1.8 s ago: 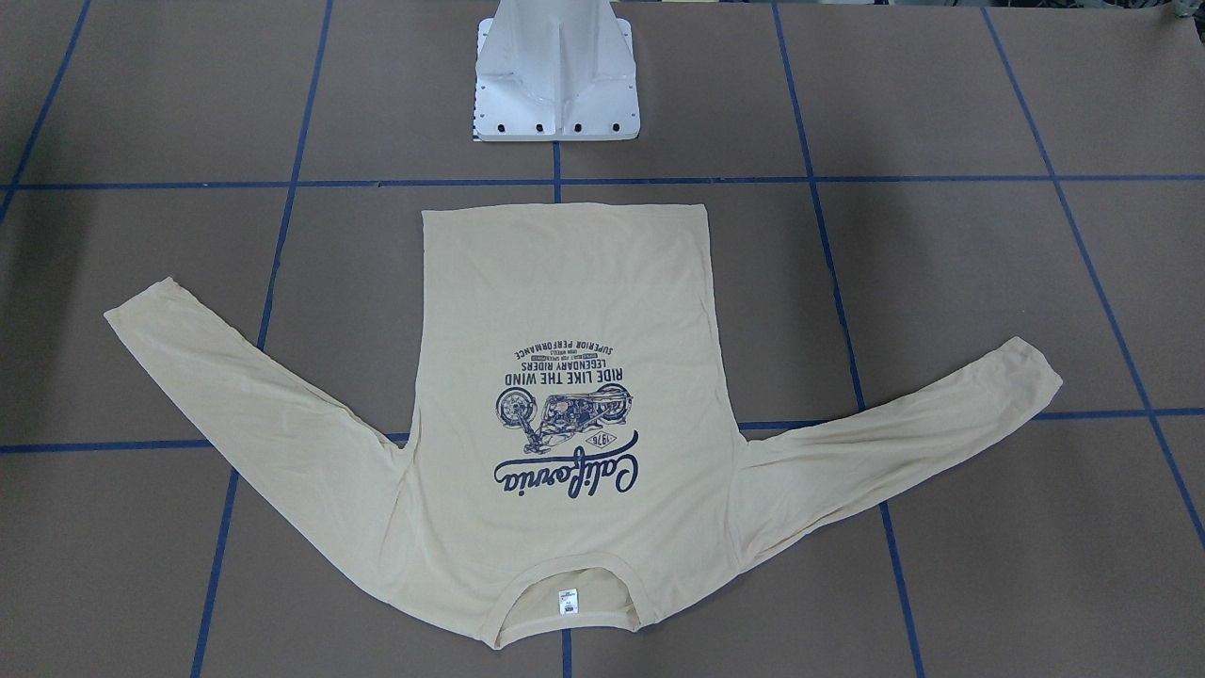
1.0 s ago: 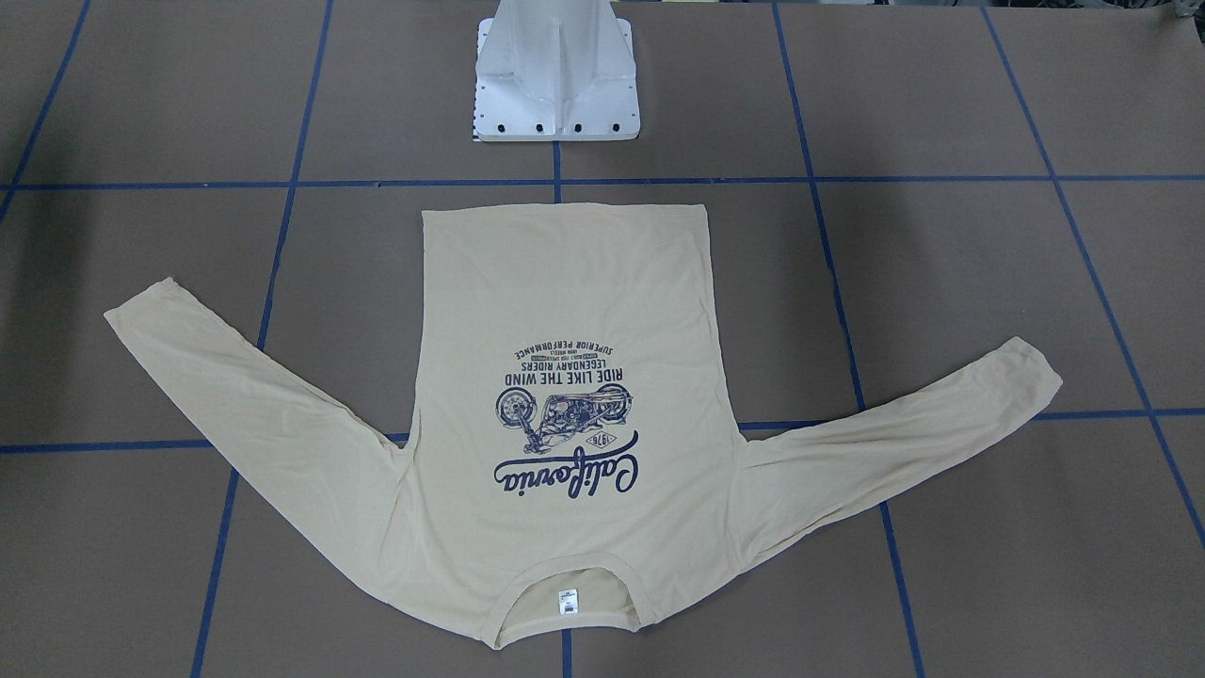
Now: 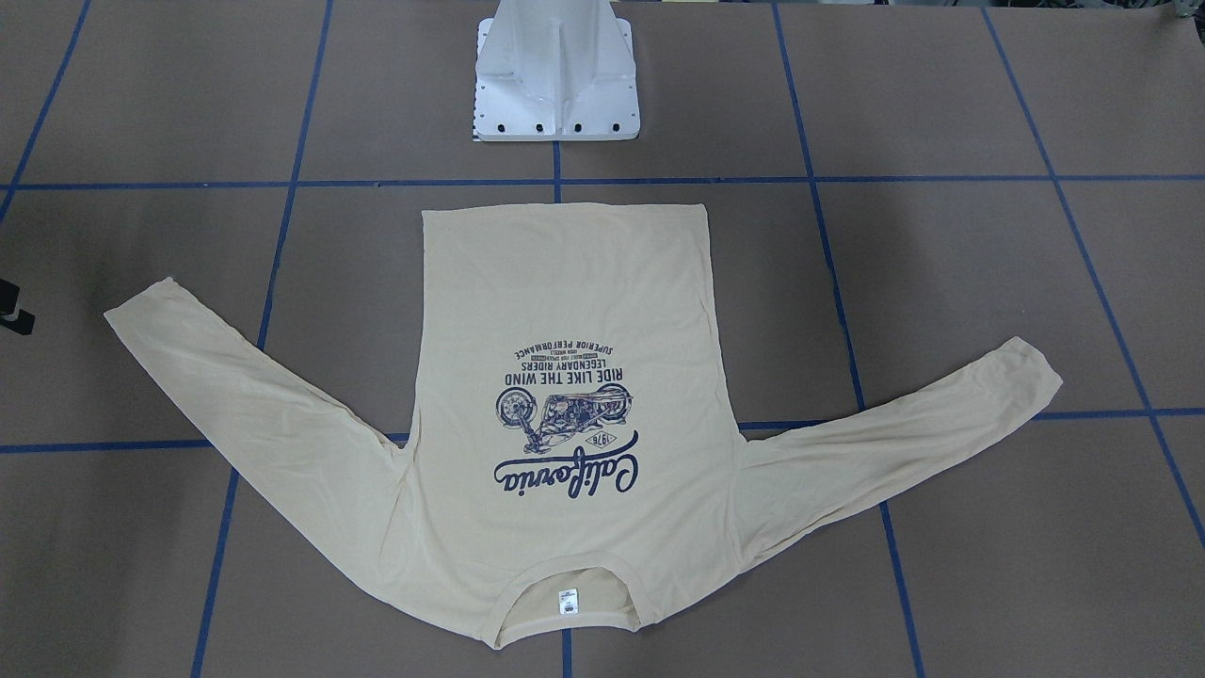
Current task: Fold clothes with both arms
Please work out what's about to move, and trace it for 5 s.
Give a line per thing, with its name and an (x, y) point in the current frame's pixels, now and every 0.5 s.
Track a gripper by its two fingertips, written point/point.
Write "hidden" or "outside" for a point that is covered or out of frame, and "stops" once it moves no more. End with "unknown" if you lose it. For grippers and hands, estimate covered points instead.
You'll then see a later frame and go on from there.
robot's left gripper: outside outside outside/(1203, 278) outside/(1203, 277) outside/(1203, 276) outside/(1203, 276) outside/(1203, 276) outside/(1203, 276) outside/(1203, 276) outside/(1199, 273) outside/(1193, 272)
robot's right gripper: (23, 328)/outside (88, 309)/(14, 328) (127, 304)/(55, 324) (141, 302)/(75, 324) (161, 301)/(97, 322) (160, 299)/(96, 318) (160, 300)/(97, 318) (161, 301)/(100, 318) (158, 305)/(129, 313) (148, 306)/(146, 306) (172, 330)/(170, 330)

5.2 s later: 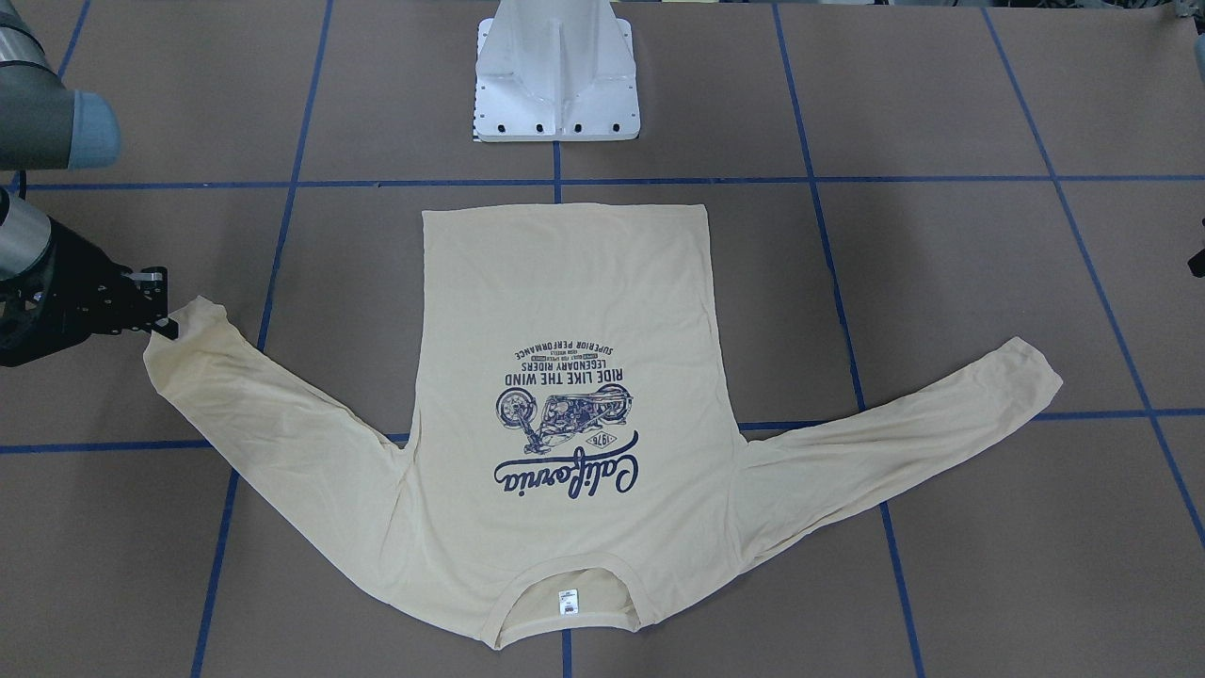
cream long-sleeve printed shirt: (574, 429) (591, 431) (602, 431) (612, 430) stops
robot's left gripper: outside/(1195, 273) outside/(1201, 271) outside/(1203, 272) outside outside outside outside outside outside outside/(1196, 338) (1190, 338)/(1123, 336)
robot's right gripper: (197, 345)/(196, 346) (300, 363)/(299, 363) (457, 385)/(455, 385) (585, 405)/(584, 406) (614, 411)/(613, 412) (658, 422)/(657, 423) (704, 448)/(703, 449) (740, 453)/(733, 456) (787, 431)/(719, 460) (737, 406)/(656, 429) (611, 372)/(531, 384)

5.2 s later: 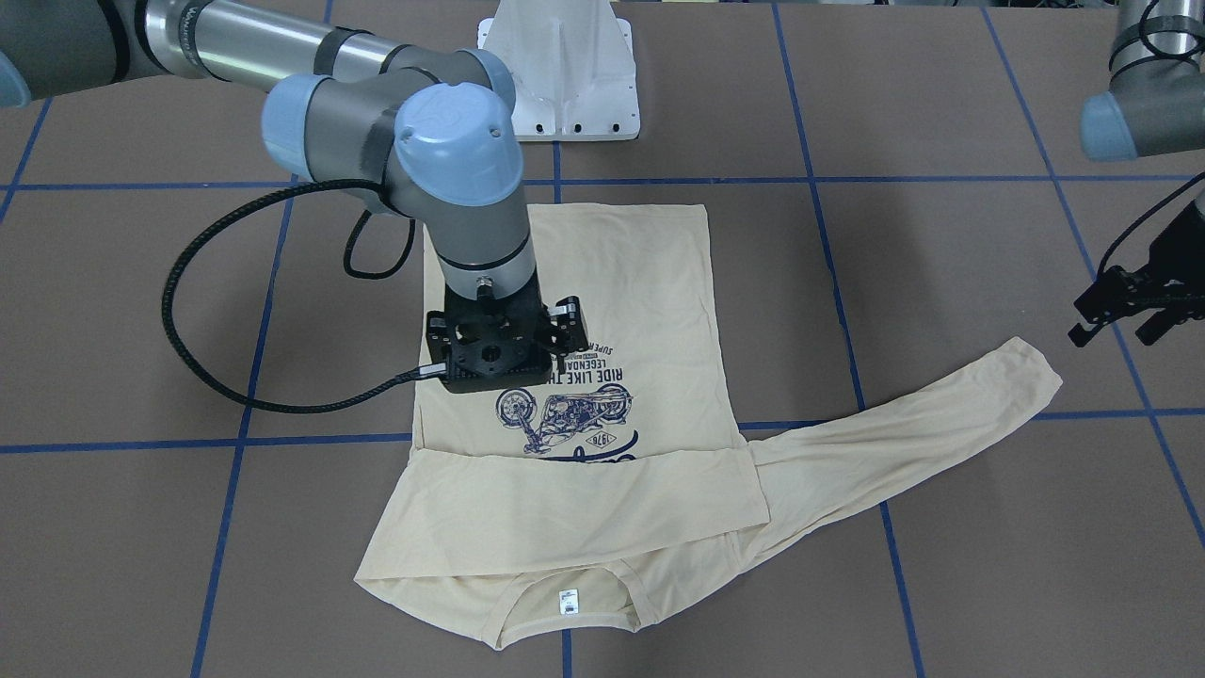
cream long-sleeve printed shirt: (616, 429) (616, 429) (616, 429) (616, 429) (616, 429) (616, 429) (614, 429) (612, 429) (610, 429) (597, 429) (582, 429)
robot's left gripper: (1139, 341)/(1076, 342) (1102, 354)/(1042, 358) (1088, 363)/(1029, 368) (1075, 365)/(1022, 369) (1061, 365)/(1015, 369) (1048, 368)/(1021, 370) (1030, 370)/(1029, 370) (1002, 358)/(1001, 358) (999, 369)/(998, 369) (907, 363)/(906, 363) (786, 305)/(785, 304)
robot's right gripper: (558, 368)/(477, 378) (478, 369)/(395, 377) (411, 342)/(324, 351) (398, 336)/(311, 347) (397, 335)/(310, 346) (396, 336)/(308, 346) (391, 338)/(303, 348) (378, 343)/(288, 352) (335, 349)/(246, 357) (284, 340)/(194, 350) (268, 340)/(179, 349)

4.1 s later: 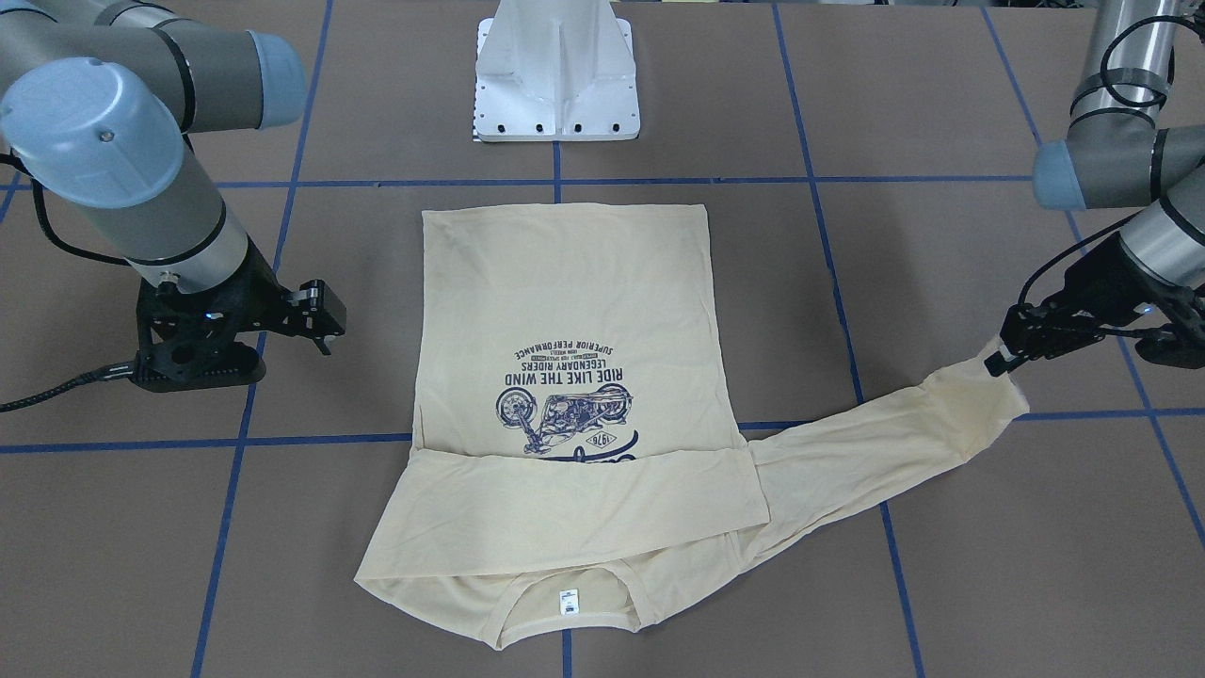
cream long-sleeve printed shirt: (610, 429) (595, 429) (579, 429) (566, 429) stops
robot's left gripper: (989, 371)/(987, 371) (888, 357)/(886, 357) (763, 293)/(761, 292) (621, 271)/(619, 271) (557, 332)/(555, 331) (503, 405)/(501, 405) (469, 405)/(467, 405) (456, 413)/(454, 413) (464, 419)/(462, 419) (451, 422)/(450, 422) (426, 421)/(425, 420)
robot's right gripper: (326, 347)/(236, 356) (281, 340)/(191, 350) (264, 340)/(175, 349) (248, 341)/(159, 348) (239, 342)/(150, 348) (236, 344)/(146, 350) (235, 345)/(145, 351) (235, 345)/(145, 351) (238, 344)/(149, 350) (247, 338)/(158, 345) (251, 337)/(163, 344)

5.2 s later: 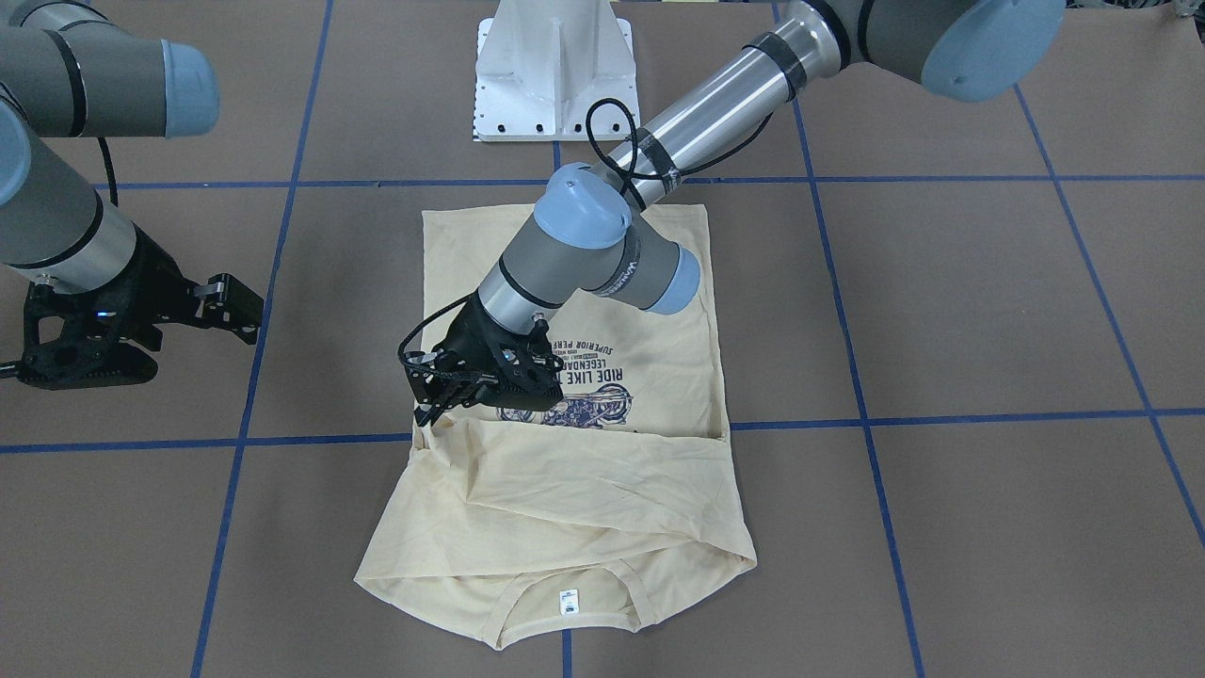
robot's left gripper: (423, 422)/(422, 422) (422, 433)/(420, 433) (421, 437)/(420, 437) (464, 466)/(463, 465) (504, 479)/(503, 479) (505, 456)/(504, 455) (506, 441)/(495, 438) (556, 416)/(497, 392) (602, 361)/(536, 339) (709, 295)/(646, 281) (754, 265)/(695, 252)
robot's right gripper: (252, 336)/(164, 343) (254, 335)/(166, 342) (253, 337)/(165, 344) (254, 337)/(166, 345) (257, 338)/(168, 346) (256, 338)/(167, 346) (252, 340)/(162, 348) (252, 341)/(161, 348) (276, 328)/(190, 334) (380, 294)/(308, 299) (449, 250)/(384, 252)

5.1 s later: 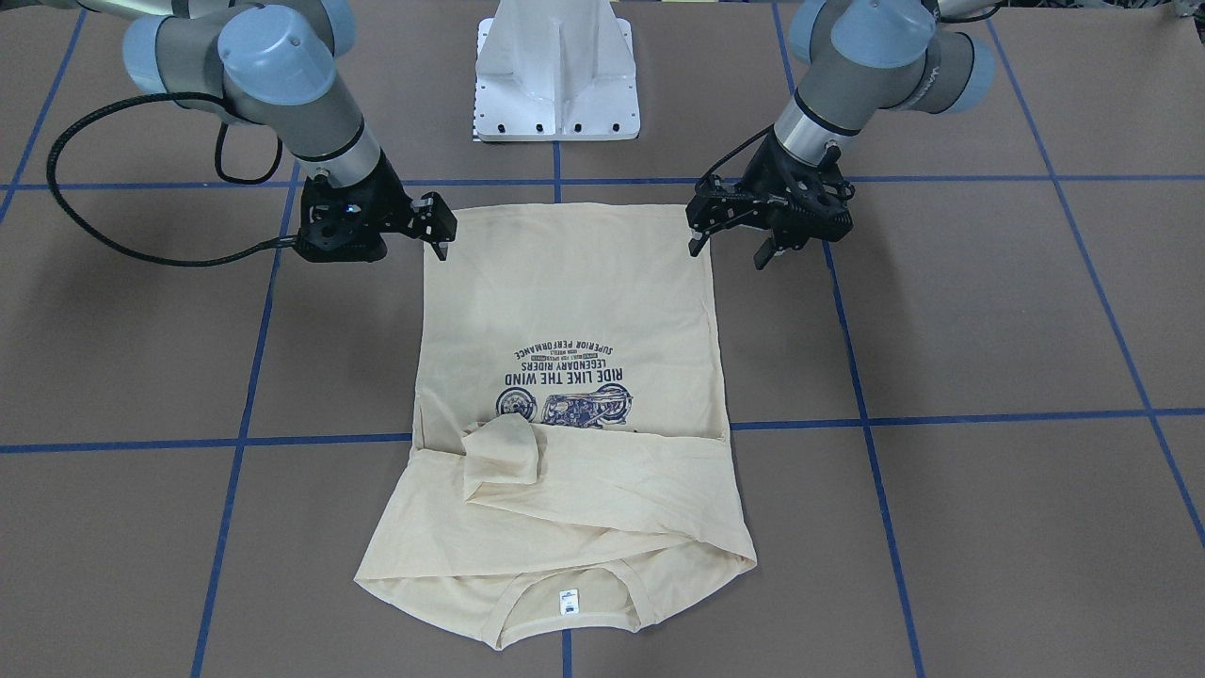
robot's left gripper: (755, 264)/(695, 251) (751, 261)/(692, 248) (745, 259)/(686, 245) (743, 258)/(684, 245) (743, 259)/(684, 246) (743, 259)/(684, 246) (740, 259)/(682, 246) (717, 237)/(663, 230) (720, 225)/(670, 224) (710, 213)/(667, 212) (704, 212)/(668, 211)
robot's right gripper: (456, 245)/(391, 246) (468, 222)/(407, 222) (462, 217)/(403, 216) (457, 218)/(400, 216) (456, 219)/(406, 217) (442, 220)/(423, 220) (438, 213)/(436, 213) (443, 210)/(440, 210) stops

